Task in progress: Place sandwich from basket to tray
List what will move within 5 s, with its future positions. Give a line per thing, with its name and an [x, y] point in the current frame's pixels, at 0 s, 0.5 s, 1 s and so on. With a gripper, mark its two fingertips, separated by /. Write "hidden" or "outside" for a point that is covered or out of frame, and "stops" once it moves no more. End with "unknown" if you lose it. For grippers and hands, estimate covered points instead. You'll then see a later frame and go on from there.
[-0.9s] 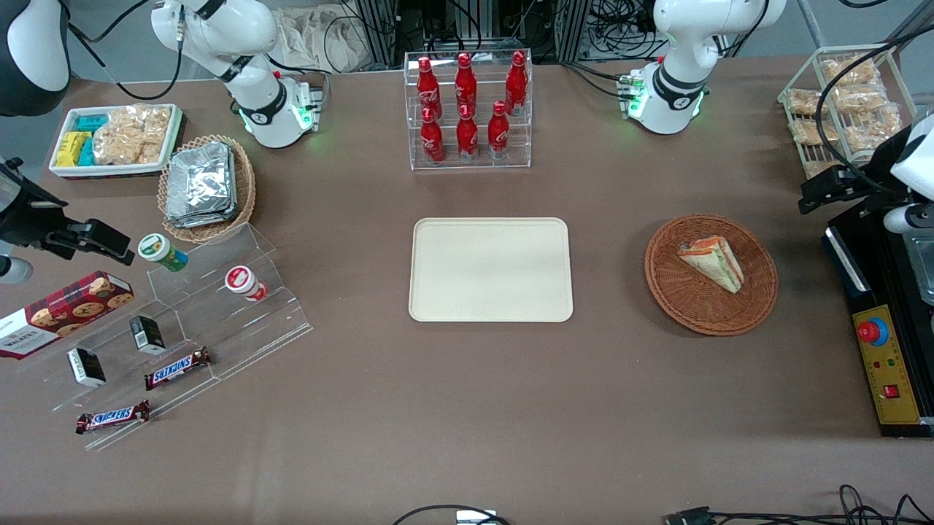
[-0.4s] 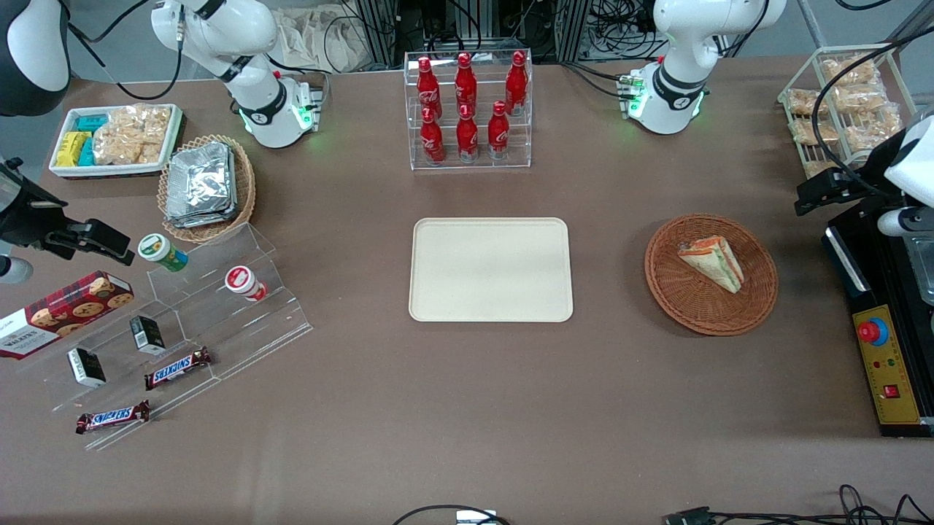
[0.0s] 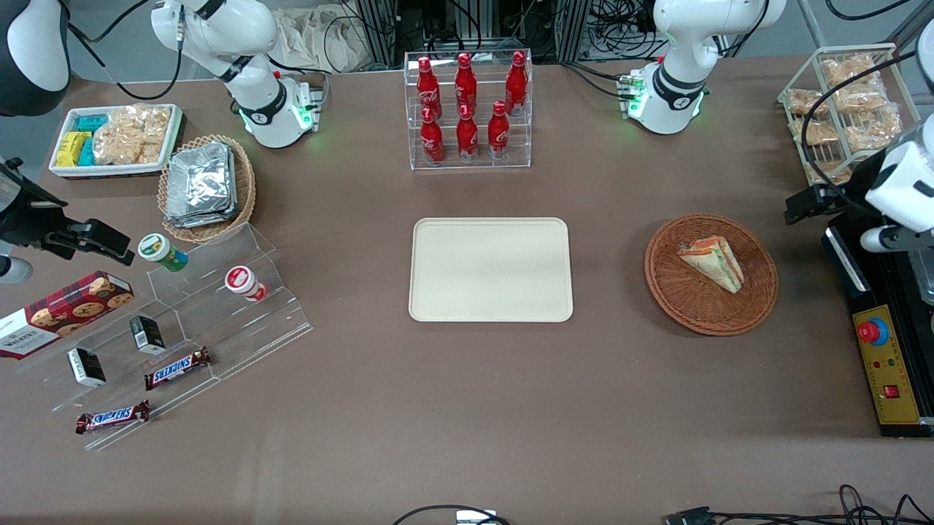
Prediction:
wrapped triangular sandwich: [714, 262] [714, 262] [714, 262] [714, 262] [714, 262] [714, 262] [714, 262] [714, 263] [726, 264] [733, 266] [702, 270]
gripper: [790, 218]/[848, 214] [753, 247]/[798, 232] [733, 254]/[769, 233] [716, 255]/[746, 233] [708, 255]/[738, 234] [708, 262]/[736, 241] [703, 266]/[728, 245] [706, 263]/[718, 253] [717, 257]/[727, 252] [729, 251]/[740, 250] [698, 249]/[707, 250]

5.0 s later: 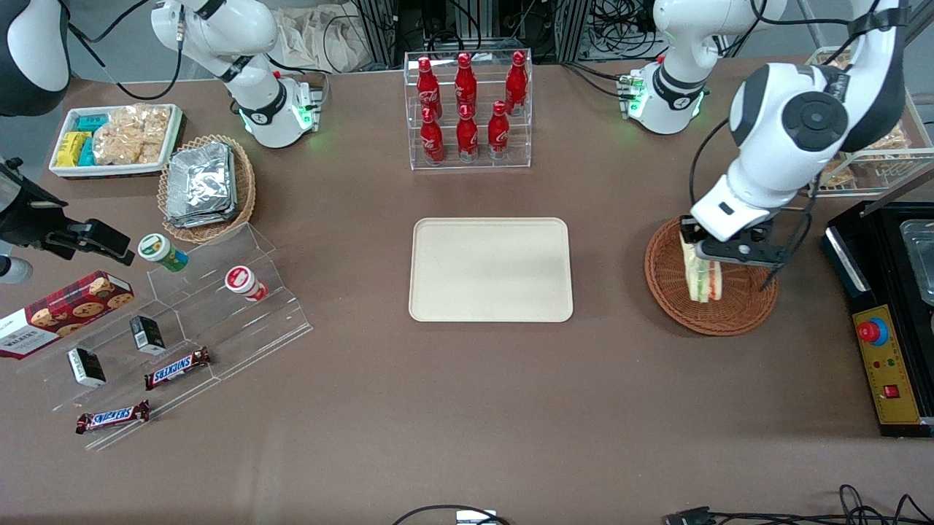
wrapped triangular sandwich: [702, 270] [662, 265] [597, 257] [565, 267] [540, 275] stops
gripper: [699, 249]/[708, 250] [661, 241]/[669, 243] [596, 230]/[604, 232] [545, 243]/[553, 245] [536, 255]/[543, 257] [535, 255]/[542, 256] [534, 259]/[543, 260] [521, 256]/[555, 260] [528, 272]/[569, 269] [587, 299]/[631, 287] [659, 289]/[709, 278]

